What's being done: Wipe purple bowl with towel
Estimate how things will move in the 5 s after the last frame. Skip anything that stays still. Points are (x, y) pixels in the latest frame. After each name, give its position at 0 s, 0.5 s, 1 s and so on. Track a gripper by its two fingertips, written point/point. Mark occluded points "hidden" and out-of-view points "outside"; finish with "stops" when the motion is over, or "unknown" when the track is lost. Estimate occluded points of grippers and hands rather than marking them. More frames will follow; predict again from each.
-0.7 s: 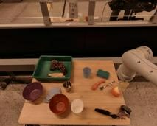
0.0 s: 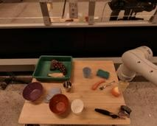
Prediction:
robot's right gripper: (121, 90)/(117, 72) (121, 90)/(117, 72) (117, 90)/(112, 72) (113, 89)/(107, 72) (104, 88)/(98, 71) (98, 87)/(91, 70) (91, 86)/(83, 70) (86, 85)/(77, 70) (82, 84)/(71, 70) (77, 85)/(65, 71) (73, 85)/(60, 72)

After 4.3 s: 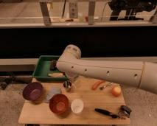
robot's right gripper: (79, 85)/(67, 71) (75, 85)/(62, 72) (70, 84)/(59, 73) (68, 85)/(54, 73) (64, 84)/(52, 75) (59, 83)/(51, 77) (52, 80)/(51, 79) (49, 80)/(48, 79) (47, 79)/(45, 78) (45, 78)/(44, 77) (44, 77)/(42, 76)

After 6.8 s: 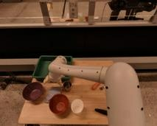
light blue-gray towel: (53, 95) (53, 95) (53, 95) (53, 95) (53, 95) (52, 96) (50, 97) (51, 95) (53, 91) (53, 85) (52, 80)
robot's right gripper: (60, 83)/(44, 82) (60, 84)/(45, 85) (61, 85)/(46, 88) (61, 86)/(46, 90) (60, 88)/(46, 94) (59, 89)/(45, 96) (55, 92)/(49, 95) (53, 93)/(52, 94) (55, 87)/(54, 87) (55, 80)/(55, 79) (54, 75)/(54, 74)

